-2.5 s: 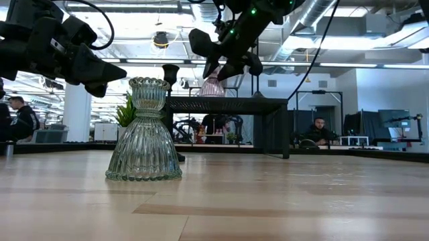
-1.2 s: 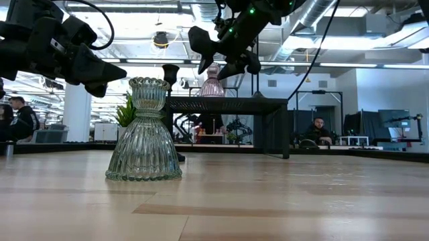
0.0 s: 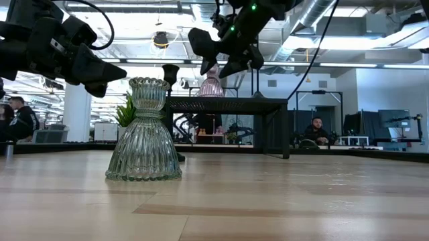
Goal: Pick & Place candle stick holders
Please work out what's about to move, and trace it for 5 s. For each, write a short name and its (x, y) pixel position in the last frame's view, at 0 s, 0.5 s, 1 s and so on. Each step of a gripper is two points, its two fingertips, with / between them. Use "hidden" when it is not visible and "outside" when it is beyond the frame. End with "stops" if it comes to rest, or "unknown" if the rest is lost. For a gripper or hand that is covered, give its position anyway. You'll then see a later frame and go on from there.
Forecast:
robot's left gripper: (124, 74)/(124, 74) (124, 74)/(124, 74) (124, 74)/(124, 74) (124, 74)/(124, 74) (124, 74)/(124, 74) (124, 74)/(124, 74) (128, 58)/(128, 58) (145, 47)/(145, 47) (171, 31)/(171, 31) (180, 43)/(180, 43) (190, 65)/(190, 65)
robot's right gripper: (203, 74)/(219, 77) (200, 71)/(216, 74) (207, 74)/(223, 74) (209, 73)/(226, 73) (206, 69)/(223, 69) (208, 53)/(224, 52) (269, 46)/(269, 46) (301, 32)/(301, 32) (320, 43)/(320, 43) (307, 46)/(307, 46) (292, 63)/(292, 63)

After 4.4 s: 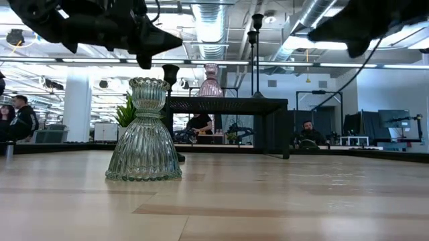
pink ribbed glass candle holder: (210, 82) (210, 82) (210, 82) (210, 82) (212, 83) (214, 85) (218, 86) stops
robot's left gripper: (180, 40)/(180, 40) (187, 59)/(187, 59) (195, 67)/(195, 66) (212, 72)/(212, 72) (217, 83)/(217, 83) (215, 82)/(215, 82) (221, 87)/(221, 87) (223, 80)/(223, 80) (229, 80)/(230, 80) (231, 74)/(231, 74) (227, 77)/(227, 77)
robot's right gripper: (310, 37)/(310, 37) (294, 60)/(294, 60) (289, 61)/(289, 61) (289, 61)/(289, 61) (289, 61)/(289, 61) (287, 64)/(287, 64) stops

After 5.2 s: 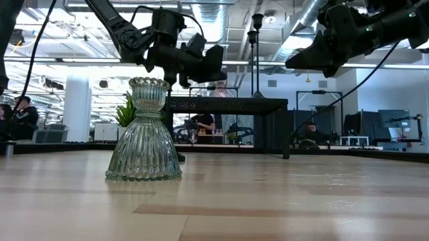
robot's left gripper: (227, 78)/(227, 78) (226, 79)/(226, 79) (231, 49)/(231, 49) (184, 29)/(184, 29) (127, 41)/(127, 41) (94, 80)/(93, 80) (127, 102)/(112, 100) (144, 111)/(107, 100) (167, 105)/(111, 84) (174, 104)/(123, 84) (168, 101)/(135, 84)

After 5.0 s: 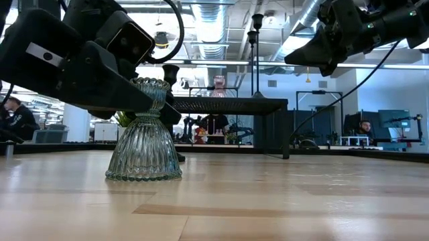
pale green ribbed glass candle holder: (145, 130) (141, 119) (174, 58) (214, 31) (221, 39) (221, 69) (219, 78) (220, 81) stops
robot's left gripper: (168, 101)/(135, 84) (168, 88)/(148, 75) (193, 34)/(184, 18) (225, 11)/outside (230, 26)/(231, 17) (229, 65)/(233, 61) (226, 72)/(231, 69) (226, 77)/(231, 74) (227, 81)/(232, 77) stops

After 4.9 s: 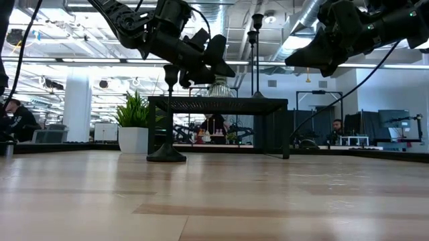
robot's left gripper: (225, 81)/(234, 75) (224, 82)/(236, 74) (224, 81)/(236, 73) (225, 79)/(237, 70) (220, 53)/(231, 42) (209, 12)/outside (180, 15)/outside outside stops

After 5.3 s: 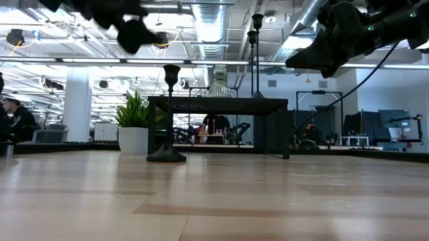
short black metal candlestick: (168, 114) (168, 114) (168, 114) (168, 114) (169, 111) (168, 96) (171, 81) (177, 71) (181, 66) (184, 70) (185, 72)
robot's left gripper: (160, 33)/(143, 7) (146, 97)/(138, 89) (169, 106)/(167, 98) (173, 105)/(175, 99) (175, 100)/(175, 99) (173, 82)/(173, 81) (186, 40)/(186, 39) (188, 41)/(189, 41) (186, 64)/(187, 63) (190, 68)/(190, 68) (189, 69)/(189, 69)

